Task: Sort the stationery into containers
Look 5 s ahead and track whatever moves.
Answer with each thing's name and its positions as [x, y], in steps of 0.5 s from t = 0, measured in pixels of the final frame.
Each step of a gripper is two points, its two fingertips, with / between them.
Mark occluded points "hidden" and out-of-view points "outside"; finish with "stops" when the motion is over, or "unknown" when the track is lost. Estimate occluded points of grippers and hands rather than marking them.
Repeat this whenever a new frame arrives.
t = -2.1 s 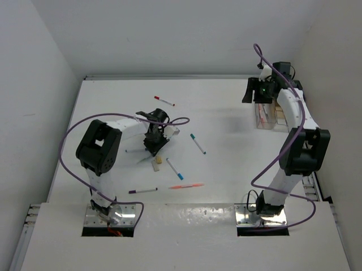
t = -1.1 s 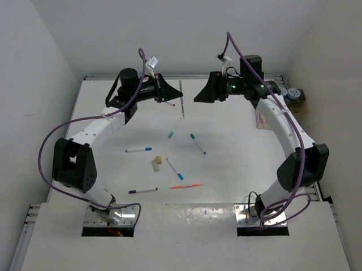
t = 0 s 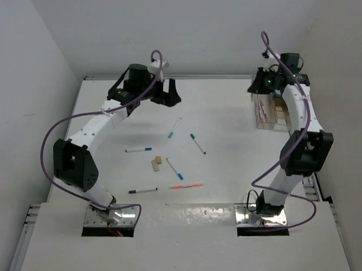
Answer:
grey-green pen: [252, 86] [259, 106] hidden hidden hidden hidden hidden hidden hidden hidden [261, 111]
orange pen: [187, 186] [187, 186] [187, 186] [187, 186] [187, 185] [188, 159] [187, 115] [187, 107] [189, 105] [221, 102] [259, 98]
robot's left gripper: [166, 94]/[181, 99] [164, 122]/[176, 136] [178, 157]/[181, 170] [185, 174]/[186, 187] [190, 181]/[190, 186] [190, 167]/[190, 169] [188, 97]/[189, 97] [189, 104]/[190, 104] [190, 103]/[191, 102] [170, 93]/[183, 94] [155, 103]/[170, 110]
robot's right gripper: [248, 91]/[249, 91] [261, 106]/[262, 106] [261, 115]/[271, 115] [256, 107]/[268, 107] [256, 116]/[268, 117] [256, 114]/[267, 115] [213, 121]/[223, 119] [189, 114]/[198, 111] [188, 109]/[189, 109] [231, 96]/[231, 96] [267, 98]/[267, 98]

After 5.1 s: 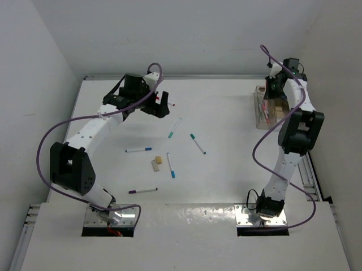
orange pen: [266, 98] [263, 111] [263, 111] hidden hidden hidden hidden hidden hidden hidden hidden
red-capped marker: [165, 101] [165, 101] [165, 101] [161, 107] [158, 114] [154, 121] [154, 122] [154, 122] [155, 121] [164, 127] [176, 137]
robot's left gripper: [153, 104]/[169, 112] [142, 111]/[157, 121] [145, 98]/[155, 109] [157, 89]/[165, 98] [161, 96]/[169, 101] [153, 115]/[161, 119] [145, 106]/[152, 113] [145, 121]/[150, 127] [146, 124]/[149, 127] [156, 131]/[156, 132] [175, 143]/[176, 143]
robot's right gripper: [266, 99]/[266, 98] [258, 107]/[266, 106] [261, 98]/[270, 97] [258, 121]/[266, 121] [256, 128]/[264, 127] [249, 126]/[256, 125] [245, 130]/[253, 129] [244, 134]/[252, 132] [236, 132]/[244, 125] [223, 134]/[227, 125] [199, 142]/[197, 131]

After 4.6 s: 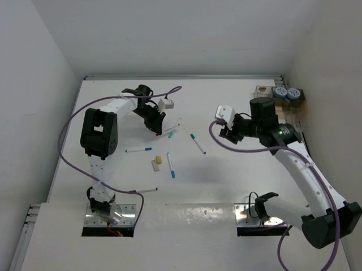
red-capped marker: [168, 130] [179, 140] hidden hidden hidden hidden [277, 108] hidden hidden hidden [287, 129]
robot's left gripper: [161, 133]/[162, 134] [176, 145]/[176, 145] [179, 148]/[180, 148] [177, 146]/[179, 147] [164, 131]/[167, 133] [164, 133]/[167, 133] [165, 131]/[168, 132] [162, 131]/[165, 130] [158, 131]/[161, 130] [156, 132]/[159, 131] [151, 129]/[156, 129]
robot's right gripper: [219, 134]/[222, 124] [197, 143]/[194, 132] [190, 149]/[185, 140] [190, 140]/[189, 139] [260, 117]/[260, 116] [275, 110]/[275, 109] [281, 103]/[282, 103] [282, 117]/[283, 118] [298, 124]/[298, 125] [296, 121]/[296, 122] [294, 115]/[296, 123]

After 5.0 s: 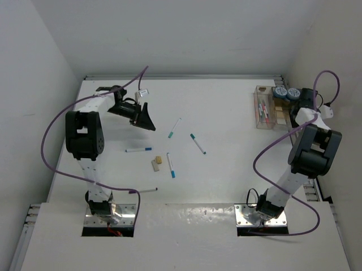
blue-capped marker: [139, 150] [139, 150] [139, 150] [139, 150] [140, 151] [145, 144] [165, 116] [176, 109] [181, 107] [234, 109] [275, 115]
robot's left gripper: [150, 129]/[155, 129] [129, 122]/[135, 131] [124, 148]/[128, 157] [130, 146]/[133, 154] [136, 151]/[137, 155] [141, 149]/[142, 151] [166, 115]/[167, 116] [175, 111]/[175, 111] [178, 110]/[178, 110] [158, 104]/[165, 103] [153, 105]/[163, 106]
robot's right gripper: [294, 114]/[296, 123] [265, 113]/[276, 124] [228, 125]/[240, 126] [228, 128]/[239, 130] [227, 130]/[237, 133] [224, 128]/[233, 133] [196, 100]/[203, 103] [180, 104]/[186, 106] [177, 102]/[178, 102] [220, 100]/[221, 101] [289, 115]/[289, 116]

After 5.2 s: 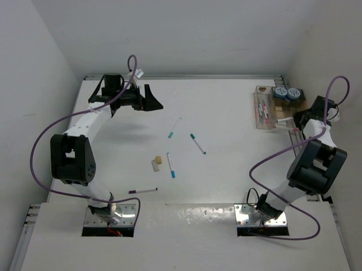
blue-capped marker: [290, 118] [290, 118] [289, 124] hidden [290, 129] stops
purple-capped marker: [143, 191] [143, 191] [143, 191] [143, 191] [143, 191] [143, 190] [145, 188] [155, 177] [174, 157] [182, 146] [187, 146]
robot's left gripper: [153, 105]/[163, 107] [153, 106]/[163, 108] [146, 110]/[159, 114] [142, 134]/[148, 144] [141, 171]/[138, 183] [151, 185]/[146, 198] [154, 186]/[154, 187] [167, 178]/[166, 180] [184, 162]/[183, 163] [193, 154]/[192, 154] [195, 154]/[194, 155]
robot's right gripper: [294, 117]/[295, 119] [296, 117]/[296, 119] [289, 113]/[292, 121] [241, 107]/[251, 110] [236, 127]/[245, 127] [240, 127]/[250, 128] [241, 128]/[250, 129] [230, 128]/[237, 129] [206, 132]/[214, 135] [193, 140]/[200, 141] [187, 137]/[192, 136]

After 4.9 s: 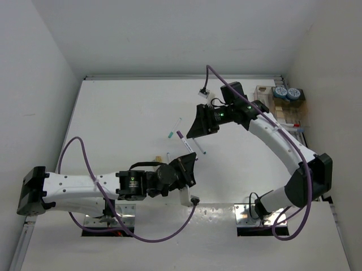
purple-capped marker: [187, 146] [187, 146] [189, 146] [202, 138] [261, 125] [289, 118] [292, 120] hidden hidden hidden hidden
robot's left gripper: [195, 154]/[194, 155] [196, 153]/[195, 154] [196, 154]/[195, 155] [193, 133]/[186, 148] [165, 93]/[175, 114] [158, 100]/[171, 115] [157, 108]/[168, 122] [153, 109]/[164, 122] [153, 113]/[164, 124] [165, 125]/[175, 133] [173, 120]/[180, 125]
robot's right gripper: [187, 136]/[193, 136] [185, 141]/[190, 139] [186, 145]/[187, 145] [199, 133]/[199, 133] [264, 123]/[265, 124] [295, 117]/[296, 118] [296, 121]/[296, 121] [295, 115]/[296, 126] [271, 105]/[284, 119] [253, 117]/[265, 122] [245, 123]/[258, 128]

